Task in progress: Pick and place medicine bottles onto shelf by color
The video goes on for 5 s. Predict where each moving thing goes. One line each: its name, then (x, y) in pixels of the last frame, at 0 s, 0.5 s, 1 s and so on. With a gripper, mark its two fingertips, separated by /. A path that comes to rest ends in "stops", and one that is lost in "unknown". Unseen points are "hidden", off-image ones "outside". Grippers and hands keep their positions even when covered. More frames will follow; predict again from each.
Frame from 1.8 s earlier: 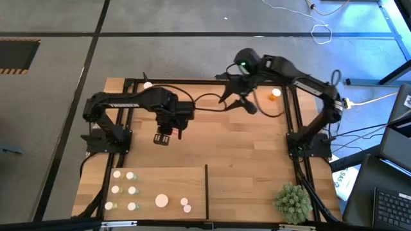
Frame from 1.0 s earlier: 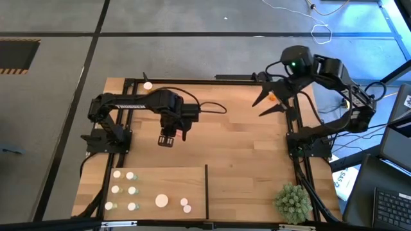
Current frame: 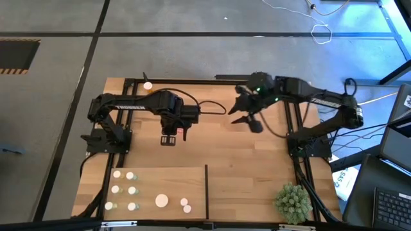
robot's right gripper: (232, 123)/(229, 115) (206, 126)/(204, 118) (187, 128)/(184, 120) (183, 130)/(180, 122) (181, 132)/(179, 124) (182, 134)/(179, 126) (182, 133)/(179, 126) (180, 134)/(178, 126) (178, 130)/(177, 123) (177, 128)/(176, 121) (173, 128)/(172, 121)

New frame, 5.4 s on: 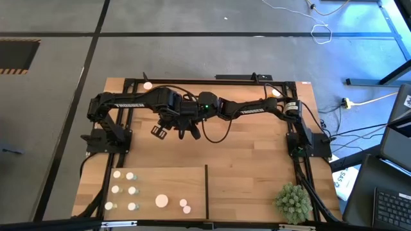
red medicine bottle with white cap: hidden hidden hidden hidden hidden (178, 116) (186, 113) (192, 119) (196, 133) (193, 154) (189, 169)
robot's left gripper: (173, 121)/(170, 124) (173, 119)/(171, 123) (174, 118)/(170, 124) (174, 115)/(171, 121) (173, 105)/(171, 112) (164, 102)/(165, 109) (162, 108)/(163, 115) (162, 121)/(162, 128) (162, 125)/(161, 133) (162, 125)/(161, 133) (166, 133)/(165, 140)
robot's right gripper: (173, 128)/(172, 122) (173, 126)/(172, 122) (173, 126)/(172, 122) (173, 122)/(172, 118) (174, 123)/(173, 119) (178, 120)/(177, 115) (187, 114)/(186, 109) (190, 123)/(191, 117) (193, 133)/(194, 128) (197, 158)/(196, 152) (190, 174)/(188, 169)

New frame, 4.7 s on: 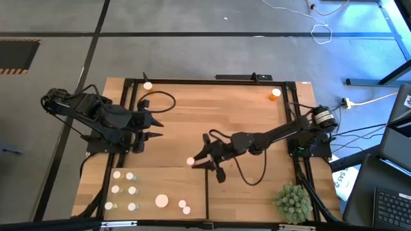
robot's left gripper: (164, 126)/(163, 134) (167, 138)/(166, 145) (176, 150)/(173, 157) (180, 149)/(177, 156) (186, 157)/(183, 164) (187, 160)/(185, 167) (189, 157)/(186, 165) stops

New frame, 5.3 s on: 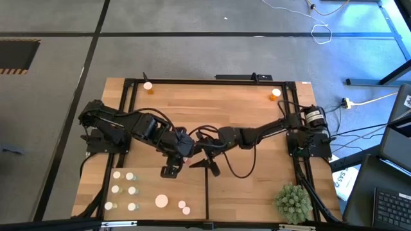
red medicine bottle with white cap: (185, 158) (179, 161) (181, 162) (183, 167) (186, 176) (188, 182) (188, 183) (188, 183) (187, 183) hidden hidden
robot's left gripper: (186, 158)/(185, 162) (179, 162)/(178, 166) (181, 164)/(180, 168) (184, 166)/(183, 170) (185, 179)/(184, 183) (185, 178)/(184, 182) (183, 177)/(182, 181) (184, 176)/(183, 183) (186, 178)/(185, 184) (179, 174)/(178, 179) (173, 171)/(172, 176)
robot's right gripper: (189, 167)/(185, 158) (197, 165)/(193, 155) (209, 153)/(205, 142) (221, 147)/(216, 135) (235, 166)/(226, 154) (235, 168)/(227, 158) (239, 168)/(232, 159) stops

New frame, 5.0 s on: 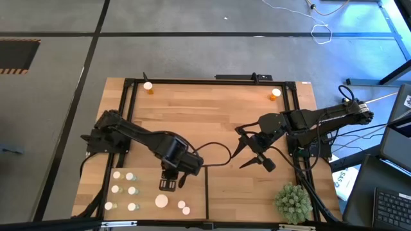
robot's left gripper: (173, 171)/(172, 176) (179, 175)/(178, 180) (180, 174)/(178, 180) (180, 174)/(178, 181) (181, 177)/(179, 183) (182, 177)/(181, 184) (184, 177)/(183, 183) stops

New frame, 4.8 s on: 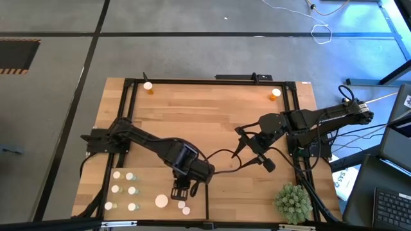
robot's left gripper: (186, 180)/(184, 186) (187, 178)/(185, 184) (187, 177)/(186, 184) (188, 176)/(187, 183) (189, 177)/(188, 184) (189, 176)/(188, 183) (190, 177)/(188, 184) (190, 175)/(188, 186) (192, 173)/(190, 184) (184, 178)/(181, 189) (178, 189)/(176, 201)

